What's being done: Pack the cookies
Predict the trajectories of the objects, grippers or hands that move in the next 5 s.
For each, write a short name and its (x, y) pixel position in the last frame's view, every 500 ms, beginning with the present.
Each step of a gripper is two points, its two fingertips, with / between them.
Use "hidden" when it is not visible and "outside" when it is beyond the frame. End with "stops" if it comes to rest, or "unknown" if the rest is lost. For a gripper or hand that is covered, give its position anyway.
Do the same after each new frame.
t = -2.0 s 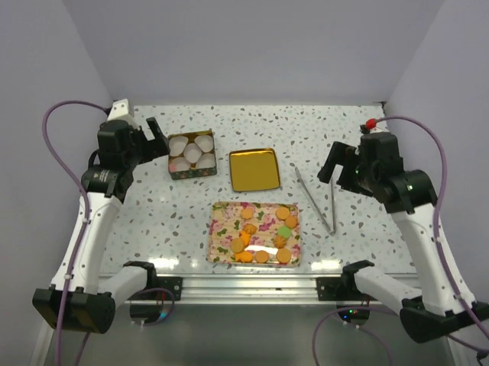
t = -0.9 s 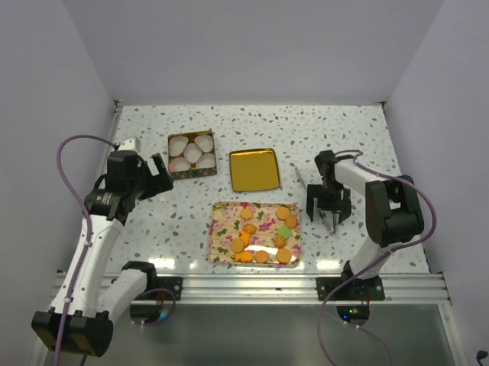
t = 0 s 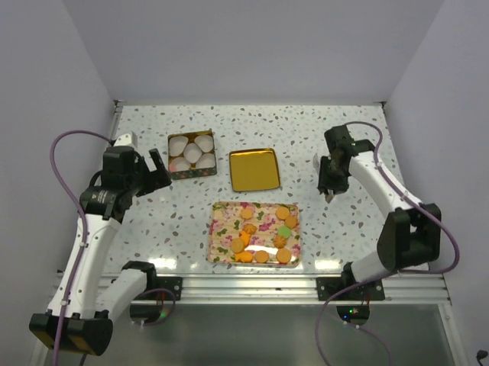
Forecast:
metal tongs: (325, 177) (319, 199) (304, 198) (275, 168) (277, 142) (263, 137) (253, 137) (249, 142) (248, 140) (248, 138) (259, 139)
robot's left gripper: (142, 184)/(169, 175) (142, 182)/(169, 172) (172, 187)/(194, 182) (220, 175)/(237, 168) (244, 150)/(256, 129) (254, 152)/(264, 127) (258, 139)/(260, 129) (259, 136)/(260, 130) (259, 133)/(261, 127) (257, 126)/(259, 121) (228, 135)/(239, 115)
robot's right gripper: (322, 193)/(331, 194) (319, 200)/(327, 201) (310, 197)/(317, 199) (281, 168)/(288, 169) (275, 143)/(281, 144) (257, 142)/(264, 142) (251, 149)/(258, 149) (238, 154)/(264, 152) (232, 152)/(251, 150) (240, 148)/(246, 148) (254, 152)/(260, 152)

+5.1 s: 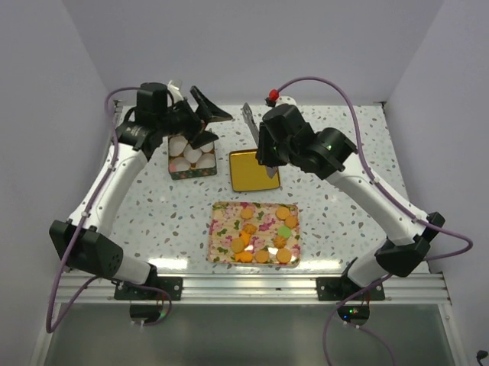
metal tongs: (261, 140) (273, 207) (269, 223) (258, 227) (255, 226) (226, 193) (215, 167) (215, 166) (213, 166) (212, 160) (263, 192)
round orange cookie: (247, 213) (247, 213) (247, 213) hidden hidden (208, 175) hidden hidden hidden hidden (208, 164)
robot's left gripper: (218, 136)/(231, 117) (149, 157)/(177, 146) (146, 174)/(175, 165) (142, 177)/(171, 169) (138, 177)/(168, 169) (133, 176)/(163, 167) (133, 174)/(163, 165) (133, 173)/(163, 165) (131, 172)/(162, 163) (129, 171)/(160, 162) (137, 180)/(167, 172)
robot's right gripper: (258, 155)/(264, 155) (275, 229)/(283, 226) (265, 238)/(279, 234) (254, 242)/(269, 237) (252, 242)/(262, 239) (221, 205)/(231, 202) (217, 184)/(226, 182) (216, 179)/(225, 177) (212, 180)/(225, 177) (213, 174)/(227, 171) (263, 204)/(276, 201)

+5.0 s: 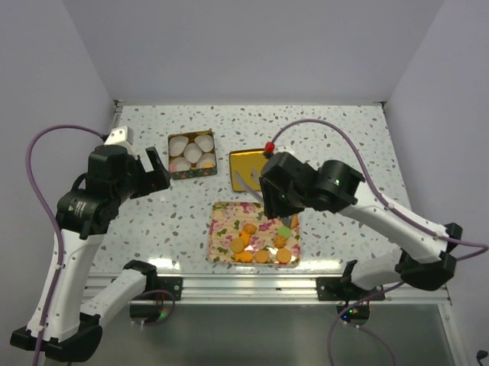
metal tongs: (267, 195) (273, 233) (267, 241) (261, 239) (248, 217) (226, 178) (210, 148) (211, 146) (212, 144) (218, 142) (248, 182)
orange swirl cookie: (250, 229) (250, 229) (250, 229) hidden hidden hidden (202, 138) (203, 141) (205, 145) stops
robot's left gripper: (139, 182)/(169, 174) (152, 195)/(179, 187) (151, 196)/(177, 188) (148, 197)/(176, 189) (146, 193)/(174, 185) (151, 187)/(179, 180) (151, 187)/(179, 180) (149, 187)/(177, 181) (148, 188)/(176, 181) (142, 188)/(171, 181) (143, 189)/(172, 182)
robot's right gripper: (267, 211)/(279, 207) (278, 250)/(291, 246) (265, 256)/(278, 252) (264, 257)/(274, 254) (237, 229)/(247, 226) (217, 167)/(226, 166) (210, 157)/(219, 156) (211, 155)/(220, 155) (211, 158)/(223, 157) (215, 152)/(228, 151) (251, 206)/(264, 203)

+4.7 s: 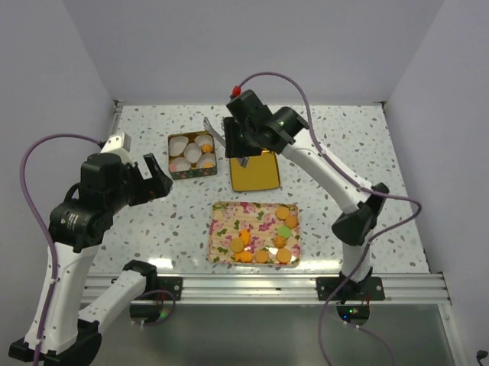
metal tongs: (228, 140) (265, 222) (257, 249) (252, 257) (250, 259) (233, 233) (211, 195) (189, 155) (187, 150) (186, 148) (188, 145)
round orange cookie: (238, 246) (238, 246) hidden hidden hidden hidden hidden (171, 133) (175, 133) (180, 140) (183, 144)
robot's left gripper: (142, 187)/(171, 180) (146, 192)/(175, 184) (147, 194)/(175, 187) (139, 198)/(168, 190) (138, 198)/(167, 190) (137, 196)/(166, 189) (135, 189)/(165, 182) (131, 196)/(161, 189) (121, 202)/(152, 195) stops
robot's right gripper: (227, 155)/(239, 154) (266, 237)/(279, 234) (257, 270)/(270, 264) (254, 274)/(266, 267) (254, 277)/(262, 273) (233, 260)/(240, 256) (208, 177)/(215, 175) (189, 163)/(196, 162) (189, 160)/(195, 160) (186, 162)/(197, 162) (188, 162)/(199, 162)

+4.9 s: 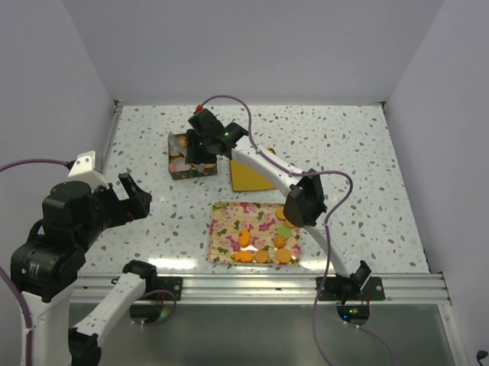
metal tongs: (187, 148) (198, 121) (265, 166) (272, 234) (265, 247) (258, 252) (255, 252) (227, 205) (216, 186) (206, 168) (202, 158)
orange fish-shaped cookie: (244, 238) (244, 238) (244, 238) (244, 238) hidden hidden hidden hidden hidden (191, 151) (192, 147)
robot's left gripper: (118, 201)/(150, 194) (118, 198)/(151, 191) (142, 196)/(170, 190) (159, 194)/(184, 187) (158, 194)/(183, 187) (153, 198)/(179, 190) (149, 197)/(176, 190) (148, 196)/(175, 188) (145, 192)/(172, 184) (141, 195)/(169, 187) (135, 201)/(164, 192)
robot's right gripper: (188, 162)/(199, 162) (197, 136)/(209, 137) (265, 184)/(275, 183) (273, 250)/(284, 247) (264, 264)/(276, 260) (257, 269)/(269, 264) (256, 269)/(266, 264) (224, 224)/(234, 220) (210, 179)/(220, 177) (206, 173)/(215, 171) (204, 170)/(212, 169)

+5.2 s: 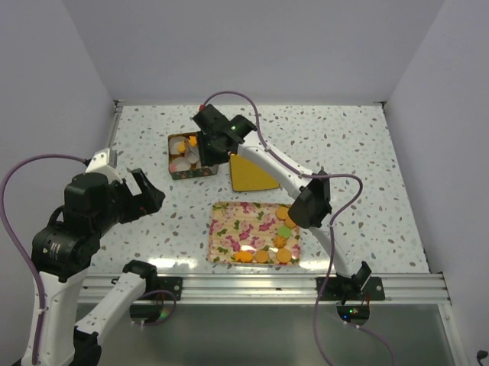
metal tongs: (202, 155) (199, 153) (199, 153) (229, 158) (291, 190) (297, 219) (291, 222) (293, 222) (295, 223) (290, 221) (286, 220)
orange fish-shaped cookie: (193, 143) (192, 155) stops
robot's left gripper: (134, 202)/(163, 193) (132, 202)/(161, 194) (132, 201)/(162, 193) (125, 198)/(156, 189) (143, 192)/(172, 185) (153, 194)/(180, 187) (148, 197)/(175, 189) (145, 198)/(172, 190) stops
robot's right gripper: (203, 166)/(212, 164) (201, 166)/(212, 164) (201, 166)/(212, 164) (223, 159)/(234, 157) (289, 204)/(300, 204) (301, 236)/(313, 235) (289, 236)/(301, 235) (292, 235)/(304, 234) (296, 237)/(308, 236) (290, 236)/(302, 234) (289, 241)/(300, 239)

